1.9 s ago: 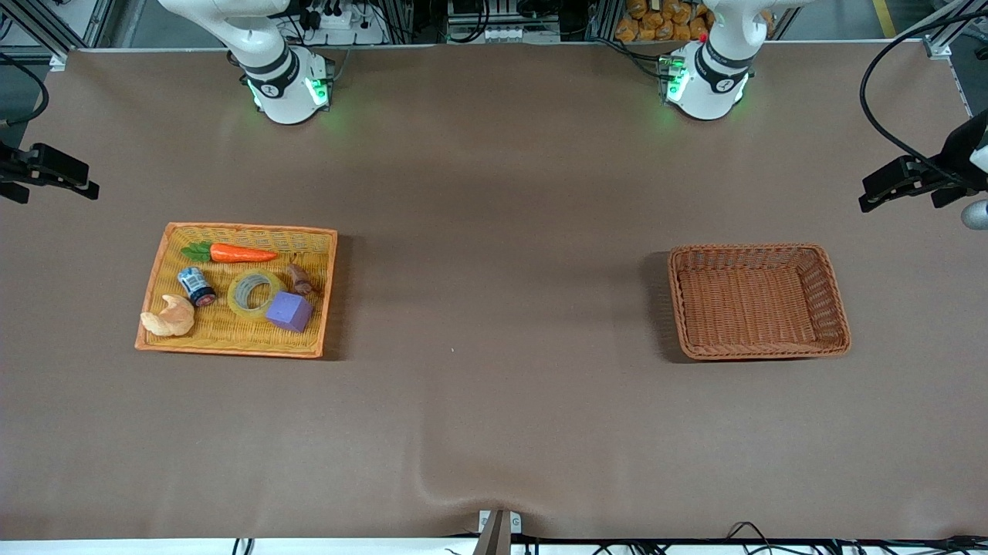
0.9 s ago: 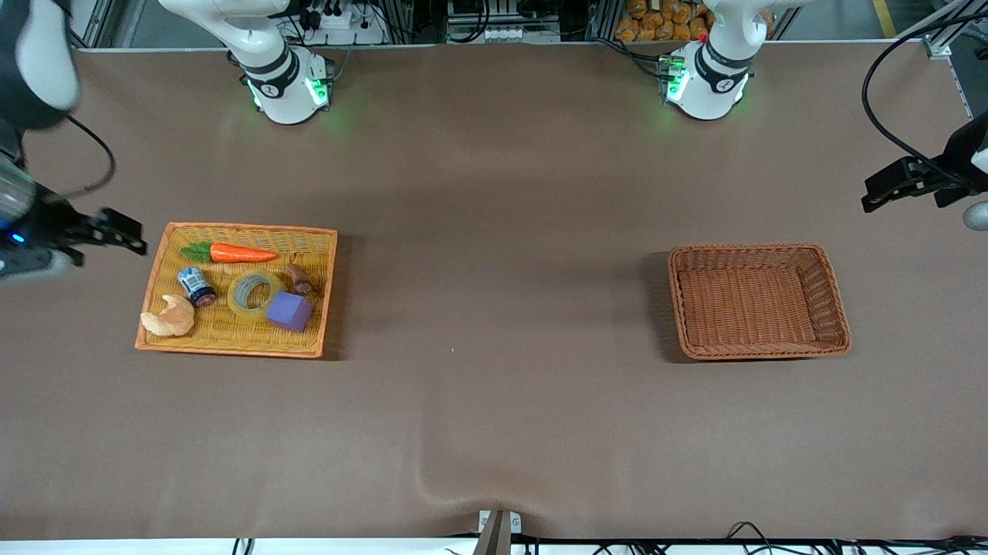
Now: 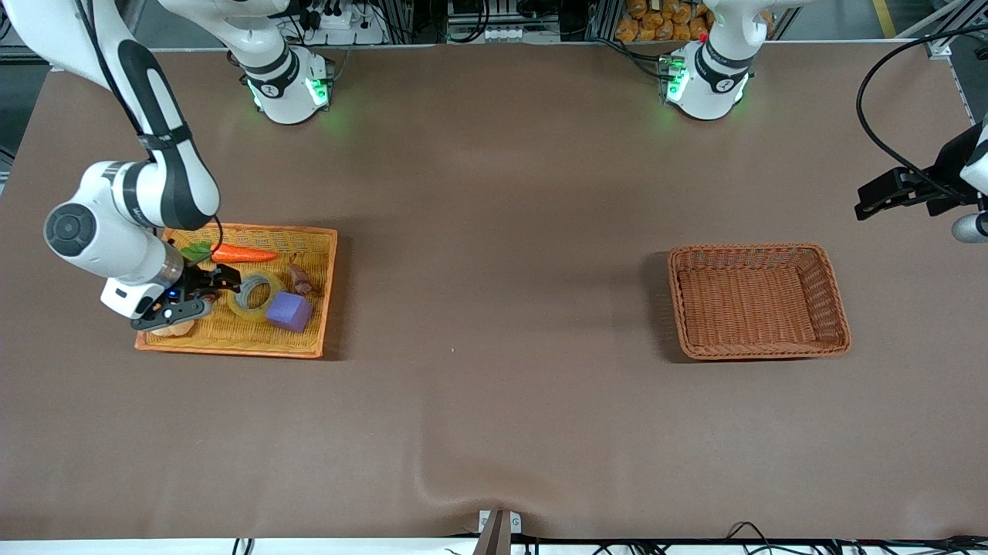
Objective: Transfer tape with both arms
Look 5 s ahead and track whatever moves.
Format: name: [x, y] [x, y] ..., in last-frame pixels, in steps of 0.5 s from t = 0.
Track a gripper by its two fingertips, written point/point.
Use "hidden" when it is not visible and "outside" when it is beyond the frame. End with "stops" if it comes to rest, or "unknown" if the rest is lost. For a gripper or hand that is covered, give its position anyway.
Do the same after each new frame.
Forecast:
yellow tape roll: [255, 293] [255, 293] [255, 293] [250, 287] [257, 265] [409, 259] [506, 288] [525, 298] stops
robot's left gripper: [861, 215]/[927, 210] [854, 217]/[919, 213] [848, 217]/[913, 214] [848, 217]/[914, 214] [848, 217]/[913, 214] [847, 217]/[913, 214] [847, 223]/[912, 219] [845, 226]/[910, 222] [789, 237]/[849, 237] [672, 276]/[723, 279] [589, 291]/[635, 291]
robot's right gripper: [192, 301]/[234, 289] [207, 306]/[247, 294] [230, 303]/[254, 295] [231, 296]/[240, 292] [213, 277]/[222, 271] [378, 262]/[388, 258] [485, 294]/[495, 293] [496, 298]/[513, 296] [458, 304]/[502, 301] [360, 300]/[408, 293] [236, 262]/[288, 259]

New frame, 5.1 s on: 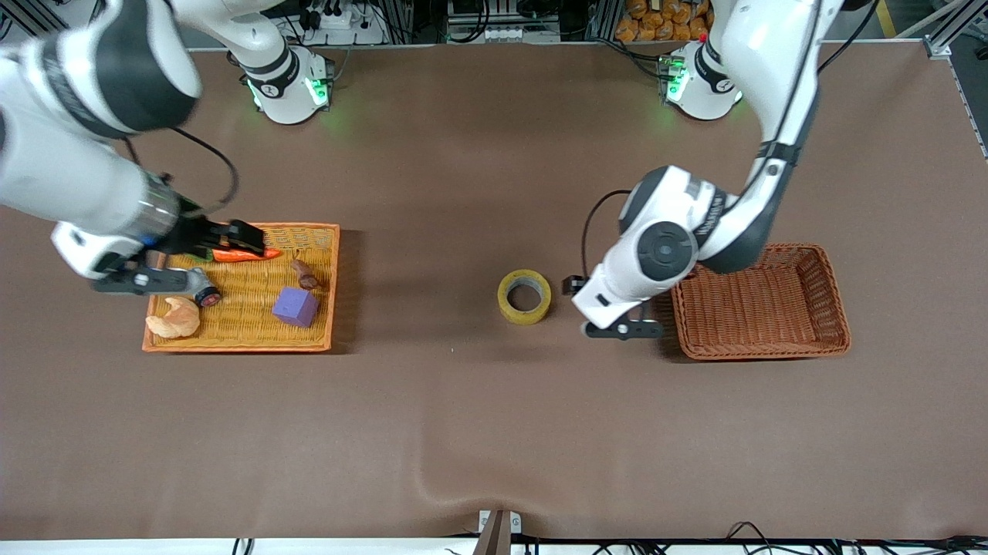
yellow tape roll: [525, 298] [525, 298] [525, 298] [524, 298] [547, 306] [633, 330] [744, 313] [752, 305] stops
robot's left gripper: [576, 293]/[621, 293] [523, 297]/[565, 299] [524, 298]/[564, 300] [534, 297]/[553, 298] [543, 304]/[553, 304] [651, 330]/[662, 330] [767, 313]/[777, 313] [772, 303]/[782, 302] [768, 306]/[791, 305] [817, 332]/[870, 329] [867, 287]/[934, 285]
robot's right gripper: [211, 253]/[264, 252] [112, 244]/[170, 239] [63, 197]/[126, 192] [60, 195]/[124, 188] [45, 197]/[111, 192] [45, 198]/[111, 193] [52, 199]/[116, 193] [56, 201]/[120, 195] [69, 202]/[132, 195] stops

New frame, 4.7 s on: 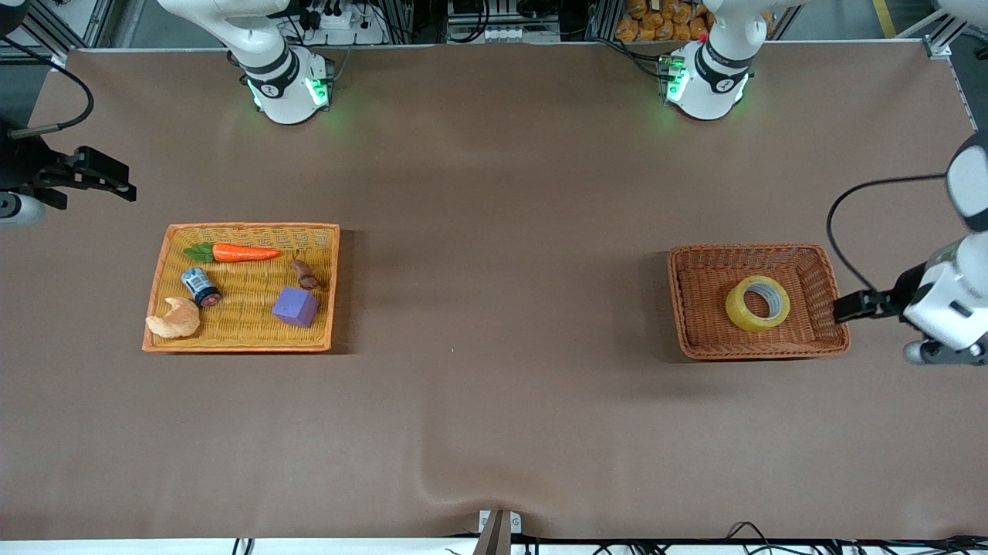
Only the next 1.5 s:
robot's left gripper: [839, 319]/[898, 316] [878, 267]/[948, 264] [879, 239]/[952, 235] [885, 213]/[958, 207]

